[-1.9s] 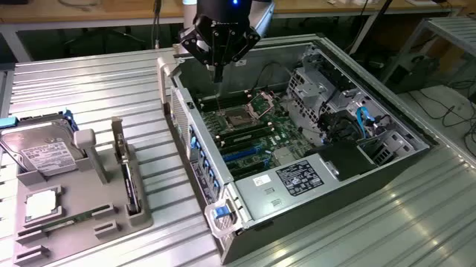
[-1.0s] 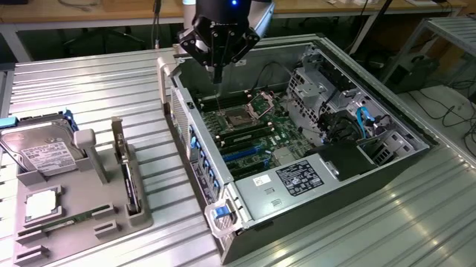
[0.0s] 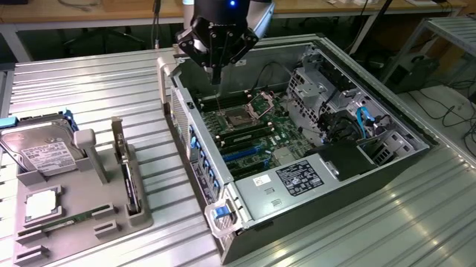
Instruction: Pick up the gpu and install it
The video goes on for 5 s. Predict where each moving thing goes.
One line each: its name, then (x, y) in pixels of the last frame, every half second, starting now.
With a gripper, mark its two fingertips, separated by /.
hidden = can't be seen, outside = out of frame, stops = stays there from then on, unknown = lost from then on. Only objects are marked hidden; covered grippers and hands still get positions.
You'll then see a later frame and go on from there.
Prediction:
gripper: (215, 81)/(214, 81) (214, 82)/(213, 82) (213, 83)/(212, 83) (212, 83)/(211, 83) (211, 84)/(211, 84) (210, 85)/(210, 85) (209, 85)/(209, 85) (209, 86)/(208, 86) (208, 87)/(207, 87) (207, 87)/(206, 87) (201, 94)/(200, 94)

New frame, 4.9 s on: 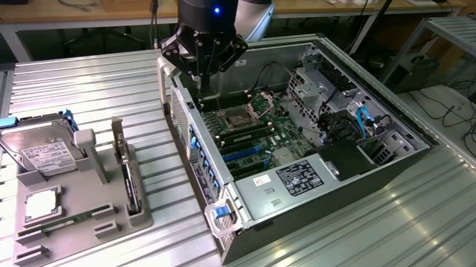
gripper: (202, 91)/(202, 91) (193, 104)/(193, 104) (192, 105)/(191, 105) (189, 107)/(189, 107) (187, 109)/(187, 109) (185, 110)/(185, 110) (184, 112)/(184, 112) (183, 114)/(182, 114) (181, 116)/(181, 116) (180, 117)/(179, 117) (179, 119)/(178, 119)

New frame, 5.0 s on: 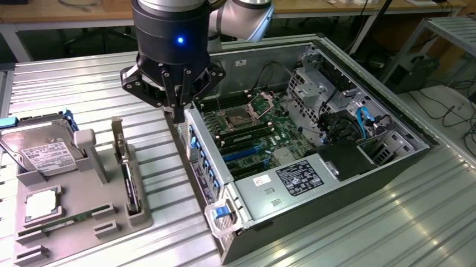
gripper: (179, 119)/(178, 119) (178, 121)/(177, 121) (177, 123)/(176, 123) (176, 125)/(176, 125) (176, 126)/(175, 126) (175, 128)/(175, 128) (175, 129)/(174, 129) (174, 131)/(174, 131) (174, 132)/(174, 132) (173, 134)/(172, 134) (170, 136)/(169, 136)

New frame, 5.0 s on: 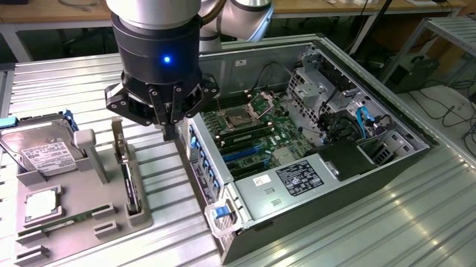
gripper: (170, 136)/(169, 136) (166, 134)/(166, 134) (163, 133)/(163, 133) (162, 134)/(161, 134) (161, 134)/(160, 134) (159, 135)/(159, 135) (159, 135)/(158, 135) (158, 136)/(158, 136) (157, 136)/(157, 136) (154, 138)/(154, 138) (150, 139)/(150, 139)

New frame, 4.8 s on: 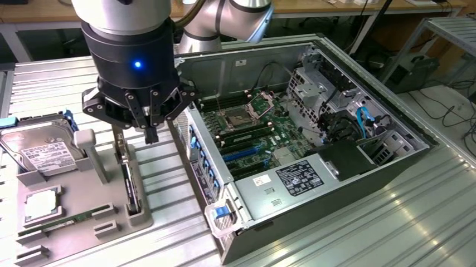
gripper: (152, 138)/(151, 139) (148, 139)/(148, 139) (145, 138)/(145, 138) (143, 136)/(143, 136) (141, 133)/(141, 133) (137, 131)/(137, 131) (133, 131)/(133, 131) (128, 132)/(128, 133) (124, 134)/(123, 134) (120, 135)/(119, 135) (120, 135)/(119, 135)

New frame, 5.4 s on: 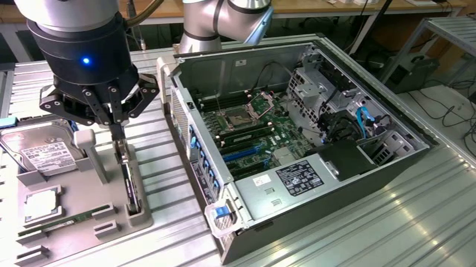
gripper: (120, 135)/(119, 135) (120, 135)/(119, 135) (128, 133)/(111, 137) (135, 131)/(102, 138) (137, 130)/(99, 138) (141, 128)/(94, 138) stops

